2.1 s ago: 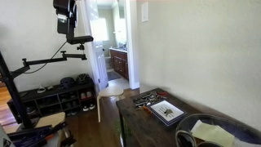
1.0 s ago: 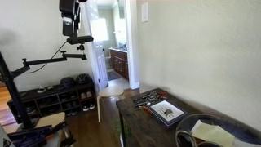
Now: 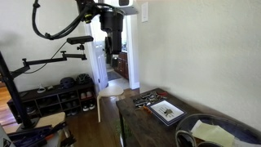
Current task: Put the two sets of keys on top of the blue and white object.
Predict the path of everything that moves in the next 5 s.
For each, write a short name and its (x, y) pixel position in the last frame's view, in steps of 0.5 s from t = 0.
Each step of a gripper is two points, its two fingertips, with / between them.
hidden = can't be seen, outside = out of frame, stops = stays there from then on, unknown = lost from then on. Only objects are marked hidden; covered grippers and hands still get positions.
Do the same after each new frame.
gripper: (115, 66)/(110, 64) (115, 67)/(110, 65) (120, 71)/(114, 67) (132, 78)/(125, 73) (136, 83)/(129, 77) (135, 83)/(129, 77) (137, 89)/(130, 82) (144, 89)/(137, 83) (146, 91)/(141, 85) (146, 92)/(141, 86) (143, 97)/(139, 90)

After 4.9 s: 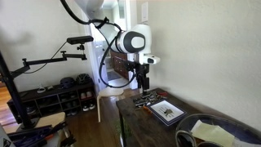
gripper: (145, 95)/(140, 89) (142, 99)/(139, 93) (143, 105)/(140, 98) (142, 105)/(141, 100) (142, 104)/(141, 101) (143, 103)/(142, 99) (145, 94)/(144, 91) (146, 94)/(144, 90) (143, 101)/(141, 94) (141, 105)/(140, 97) (142, 105)/(141, 101)

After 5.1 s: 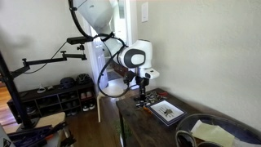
gripper: (142, 105)/(141, 101) (142, 105)/(142, 101) (144, 99)/(144, 96) (149, 95)/(148, 92) (152, 93)/(151, 90) (148, 97)/(146, 91) (144, 99)/(141, 92) (144, 104)/(140, 97) (142, 105)/(140, 100) (141, 107)/(139, 100) (141, 107)/(140, 103)

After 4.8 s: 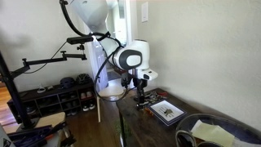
black car key set with round white tag: (144, 104) (145, 102) (146, 100) (147, 98) (152, 94) (156, 90) (159, 95) (160, 102) (163, 108) (165, 111) (166, 111)
gripper: (141, 107)/(140, 102) (141, 106)/(140, 104) (141, 105)/(141, 103) (145, 97)/(144, 96) (150, 92)/(149, 90) (154, 88)/(153, 86) (156, 92)/(155, 91) (157, 100)/(156, 99) (158, 109)/(157, 107) (162, 111)/(161, 109) (164, 110)/(163, 107)

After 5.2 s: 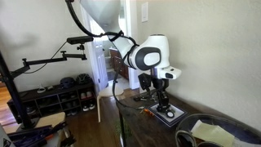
gripper: (164, 110)/(161, 105) (164, 107)/(158, 98) (159, 95)/(153, 88) (152, 91)/(146, 85) (149, 92)/(144, 86) (148, 94)/(144, 87) (147, 95)/(143, 89) (149, 97)/(144, 91) (149, 99)/(145, 94) stops

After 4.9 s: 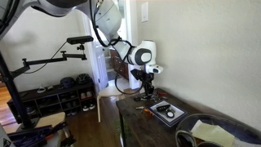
key set with red and blue tags: (155, 96) (155, 96) (156, 95) (157, 94) (160, 91) (161, 92) (162, 98) (162, 101) (162, 104) (163, 107) (162, 107)
gripper: (149, 98)/(147, 95) (150, 97)/(148, 94) (152, 94)/(150, 91) (155, 91)/(153, 89) (157, 87)/(155, 85) (159, 89)/(157, 86) (160, 96)/(158, 93) (159, 102)/(157, 99) (160, 108)/(158, 104) (164, 107)/(162, 103) (166, 107)/(161, 99)

